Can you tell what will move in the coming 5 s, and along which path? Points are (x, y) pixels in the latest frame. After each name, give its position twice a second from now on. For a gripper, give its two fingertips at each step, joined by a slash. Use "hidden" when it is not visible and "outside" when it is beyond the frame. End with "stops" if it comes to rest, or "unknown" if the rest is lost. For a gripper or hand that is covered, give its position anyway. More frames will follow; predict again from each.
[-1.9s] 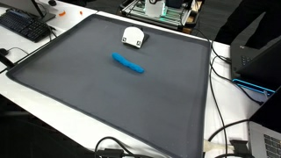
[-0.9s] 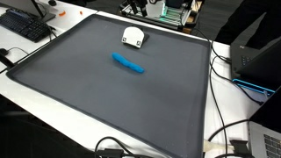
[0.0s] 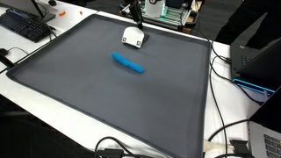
white dough cutter: (133, 37) (133, 37) (133, 37) (133, 37) (133, 37) (132, 37) (132, 37) (131, 36) (130, 33) (129, 27) (136, 24)
gripper: (142, 23)/(142, 29) (141, 28)/(139, 35) (139, 31)/(136, 37) (137, 33)/(134, 40) (137, 36)/(133, 42) (136, 39)/(134, 43) (136, 40)/(134, 42) (134, 41)/(134, 41) (133, 39)/(133, 39) (133, 33)/(133, 33) (141, 29)/(141, 29)

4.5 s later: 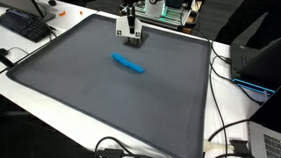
white dough cutter: (129, 27) (136, 24) (137, 33) (136, 48) (134, 58) (135, 65) (134, 67) (133, 68) (134, 68) (139, 65) (144, 62)
gripper: (132, 33)/(132, 33) (141, 29)/(141, 29) (141, 35)/(142, 36) (139, 49)/(140, 49) (138, 57)/(138, 57) (138, 62)/(138, 62) (137, 65)/(137, 65) (136, 66)/(137, 66) (136, 66)/(137, 66) (140, 63)/(140, 63) (146, 60)/(147, 60)

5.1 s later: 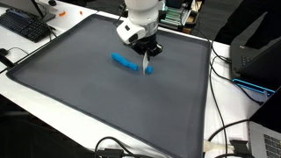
white dough cutter: (146, 62) (142, 56) (135, 51) (133, 53) (131, 58) (129, 61) (129, 62) (130, 63) (130, 63) (132, 62) (135, 60)
gripper: (147, 60)/(148, 60) (146, 55)/(147, 55) (137, 51)/(138, 51) (136, 53)/(137, 53) (134, 57)/(135, 57) (132, 59)/(133, 59) (132, 60)/(133, 60) (133, 61)/(133, 61) (133, 61)/(134, 61) (135, 60)/(136, 61) (136, 59)/(137, 59)

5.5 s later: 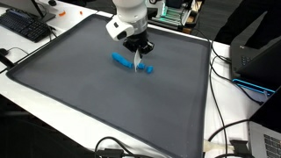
white dough cutter: (138, 59) (136, 56) (130, 51) (125, 52) (123, 55) (122, 58) (122, 60) (122, 60) (123, 61) (125, 60) (128, 59)
gripper: (140, 57)/(141, 57) (139, 54)/(139, 54) (133, 50)/(134, 50) (128, 51)/(129, 51) (126, 54)/(127, 54) (126, 57)/(126, 57) (126, 58)/(127, 58) (126, 59)/(127, 59) (127, 59)/(128, 59) (129, 59)/(130, 59) (133, 57)/(133, 58)

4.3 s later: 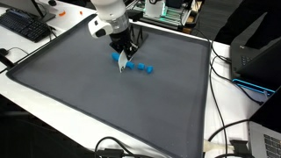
white dough cutter: (123, 61) (127, 60) (128, 59) (126, 57) (121, 54) (116, 51) (115, 52) (116, 54) (117, 55) (118, 55) (119, 55)
gripper: (128, 59)/(129, 59) (131, 58)/(132, 58) (133, 57)/(134, 57) (131, 54)/(132, 54) (124, 50)/(124, 50) (120, 50)/(120, 50) (119, 52)/(120, 52) (120, 53)/(121, 53) (121, 54)/(122, 54) (122, 55)/(123, 55) (125, 55)/(125, 55)

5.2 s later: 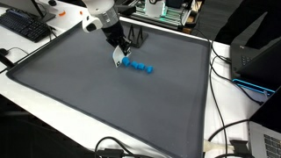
white dough cutter: (120, 55) (121, 51) (124, 40) (129, 33) (133, 31) (133, 32) (132, 33) stops
gripper: (125, 54)/(126, 55) (125, 51)/(126, 51) (129, 42)/(129, 42) (134, 36)/(134, 37) (137, 34)/(137, 35) (138, 36)/(138, 37) (136, 39)/(135, 39) (135, 40)/(134, 40) (135, 41)/(135, 41) (135, 41)/(135, 41) (135, 38)/(135, 38)

